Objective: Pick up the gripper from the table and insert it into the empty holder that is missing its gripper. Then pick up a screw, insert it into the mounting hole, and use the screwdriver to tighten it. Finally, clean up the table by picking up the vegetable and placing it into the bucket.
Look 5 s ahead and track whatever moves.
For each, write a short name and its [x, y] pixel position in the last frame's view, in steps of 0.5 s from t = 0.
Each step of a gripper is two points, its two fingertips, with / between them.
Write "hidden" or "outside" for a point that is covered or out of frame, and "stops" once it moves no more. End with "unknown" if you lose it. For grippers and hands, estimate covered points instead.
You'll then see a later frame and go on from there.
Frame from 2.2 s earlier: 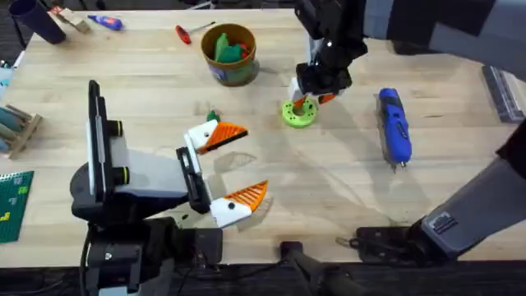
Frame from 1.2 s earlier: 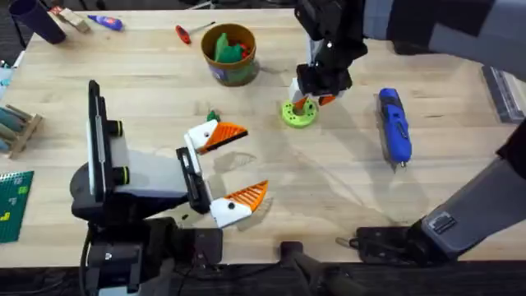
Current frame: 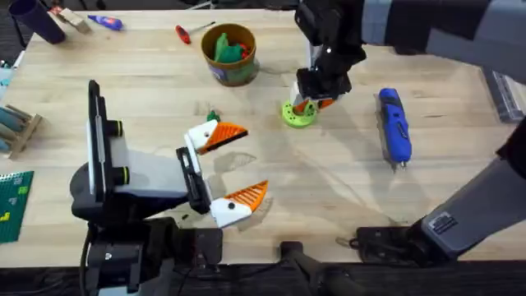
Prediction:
right gripper: [296, 113]/[318, 109] [300, 111]/[316, 109] [304, 110]/[315, 109] [308, 108]/[313, 109] [308, 107]/[314, 107] [307, 102]/[312, 102] [296, 86]/[301, 86] [286, 70]/[291, 70] [260, 77]/[265, 76] [229, 106]/[234, 107] [222, 120]/[227, 121]

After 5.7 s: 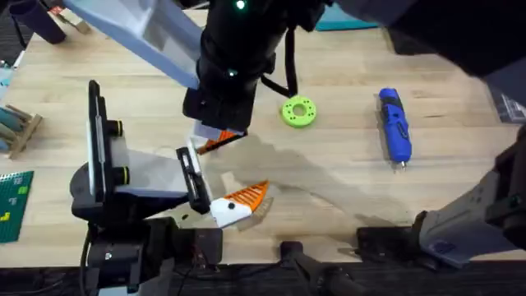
right gripper: [217, 132]/[222, 132] [215, 131]/[220, 132] [213, 131]/[218, 132] [212, 133]/[217, 134] [213, 135]/[218, 136] [212, 135]/[217, 136] [211, 135]/[216, 136] [210, 135]/[215, 136] [208, 136]/[213, 136] [204, 133]/[208, 148] [203, 132]/[208, 154]

